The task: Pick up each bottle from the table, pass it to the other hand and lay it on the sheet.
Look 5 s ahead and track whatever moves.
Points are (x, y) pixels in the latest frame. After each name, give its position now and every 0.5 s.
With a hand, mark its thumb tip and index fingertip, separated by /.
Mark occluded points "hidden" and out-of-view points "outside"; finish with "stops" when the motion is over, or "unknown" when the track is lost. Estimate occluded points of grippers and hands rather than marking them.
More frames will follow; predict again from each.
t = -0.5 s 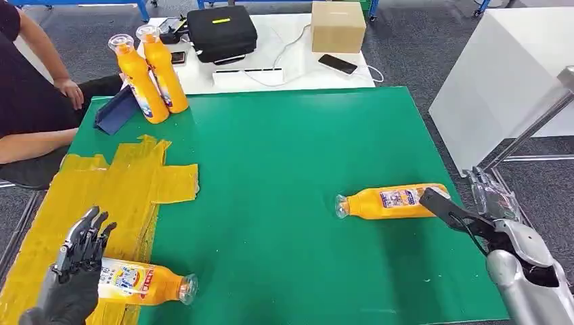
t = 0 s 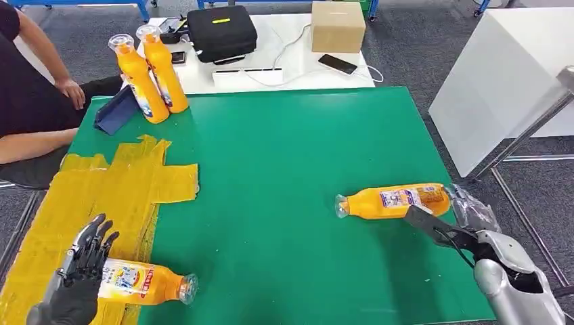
orange juice bottle: (396, 201) (383, 201) (371, 201) (361, 201) (355, 205) (346, 204) (317, 193) (259, 199) (237, 220) (214, 242) (193, 262)
orange juice bottle: (131, 282) (131, 282) (131, 282) (131, 282) (128, 278) (103, 248) (64, 199) (68, 188) (86, 156) (103, 124) (117, 99)
left robot hand: (36, 312)/(102, 215) (35, 310)/(102, 214) (35, 308)/(102, 212) (33, 305)/(101, 209) (24, 301)/(96, 200) (26, 300)/(93, 195) (66, 297)/(101, 203) (119, 284)/(111, 204) (130, 293)/(120, 210) (142, 303)/(129, 215) (151, 312)/(136, 221)
right robot hand: (434, 222)/(448, 186) (412, 220)/(426, 183) (391, 219)/(404, 181) (371, 218)/(381, 178) (361, 220)/(364, 184) (353, 220)/(355, 189) (328, 216)/(328, 179) (278, 227)/(270, 181) (261, 246)/(250, 199) (243, 264)/(229, 217) (229, 281)/(208, 234)
human hand on the left: (82, 128)/(91, 131) (84, 123)/(93, 126) (85, 117)/(94, 121) (80, 135)/(89, 143) (71, 193)/(71, 211) (63, 214)/(52, 240) (61, 177)/(52, 199) (102, 169)/(109, 190) (94, 153)/(101, 169) (86, 137)/(93, 147) (76, 134)/(85, 136)

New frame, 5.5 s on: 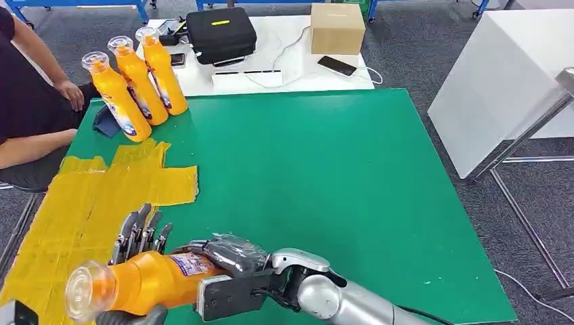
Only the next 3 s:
orange juice bottle: (151, 281) (145, 275) (149, 269) (103, 214) (103, 215) (116, 234) (127, 249)
left robot hand: (161, 309)/(135, 214) (164, 298)/(135, 234) (170, 286)/(135, 236) (139, 231)/(119, 188) (135, 227)/(122, 181) (141, 239)/(131, 188) (145, 249)/(138, 193)
right robot hand: (201, 297)/(175, 250) (196, 293)/(179, 244) (203, 285)/(194, 214) (311, 187)/(312, 120) (342, 166)/(344, 102) (349, 169)/(347, 105) (354, 172)/(350, 108)

